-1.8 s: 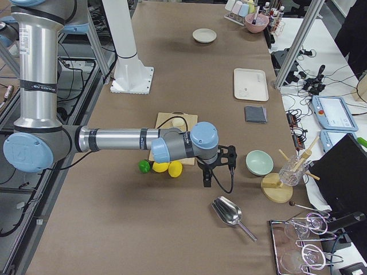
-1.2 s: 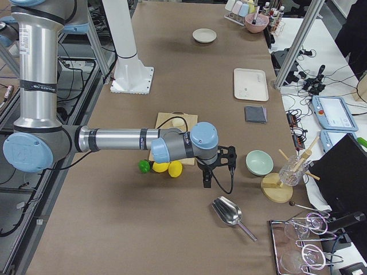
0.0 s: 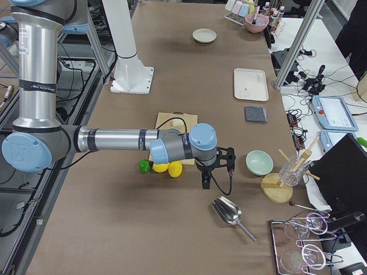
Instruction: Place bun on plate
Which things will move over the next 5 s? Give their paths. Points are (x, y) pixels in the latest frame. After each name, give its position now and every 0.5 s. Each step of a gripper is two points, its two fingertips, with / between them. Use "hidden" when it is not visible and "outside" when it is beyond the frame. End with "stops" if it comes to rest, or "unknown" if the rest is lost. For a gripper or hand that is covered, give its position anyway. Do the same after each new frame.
robot's left gripper: outside outside outside outside outside outside/(204, 2) (207, 14)/(206, 17) (208, 24)/(206, 28) (207, 28)/(205, 31) (206, 31)/(206, 31) (208, 26)/(208, 27)
robot's right gripper: (208, 165)/(207, 185) (207, 165)/(207, 185) (207, 165)/(207, 185) (207, 164)/(207, 184) (207, 164)/(207, 184) (208, 163)/(208, 183) (208, 163)/(208, 183) (208, 162)/(208, 182) (208, 162)/(208, 182) (208, 161)/(208, 181) (210, 157)/(210, 176)

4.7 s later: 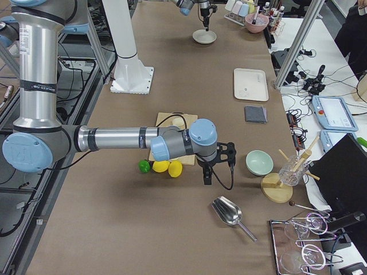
pale bun: (178, 122) (178, 122) (178, 122) (178, 122) (178, 122) (178, 122) (178, 122) (178, 122) (179, 121) (182, 116) (189, 95)
round cream plate: (204, 37) (209, 41) (213, 45) (213, 57) (207, 66) (200, 74) (195, 81) stops
robot's left gripper: (205, 31)/(205, 31) (211, 23)/(210, 23) (214, 28)/(214, 28) (209, 49)/(210, 49) (200, 64)/(200, 64) (192, 71)/(192, 71) (193, 68)/(194, 72) (194, 65)/(195, 70) (195, 63)/(196, 68) (197, 61)/(198, 66) (201, 57)/(202, 62)
robot's right gripper: (209, 161)/(209, 180) (211, 152)/(211, 171) (210, 130)/(212, 147) (207, 111)/(209, 125) (197, 104)/(198, 117) (191, 106)/(192, 119) (185, 111)/(186, 123) (180, 114)/(181, 126) (178, 119)/(179, 126) (182, 117)/(182, 118) (190, 94)/(190, 95)

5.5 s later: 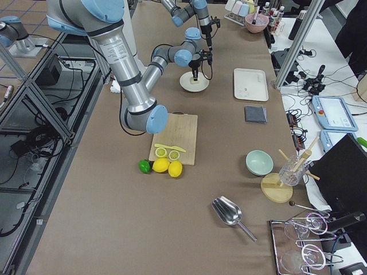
robot's left gripper: (209, 46)/(209, 51) (214, 32)/(213, 38) (215, 30)/(214, 36) (215, 30)/(214, 36) (214, 30)/(213, 35) (215, 28)/(214, 34) (219, 23)/(218, 28) (220, 13)/(220, 20) outside/(216, 6) outside/(213, 1) outside
robot's right gripper: (195, 80)/(195, 81) (194, 80)/(194, 81) (194, 80)/(194, 81) (194, 81)/(194, 82) (192, 76)/(192, 85) (192, 72)/(192, 81) (201, 66)/(200, 75) (219, 86)/(219, 97) (224, 130)/(228, 145) (204, 167)/(209, 187) (201, 187)/(205, 208)

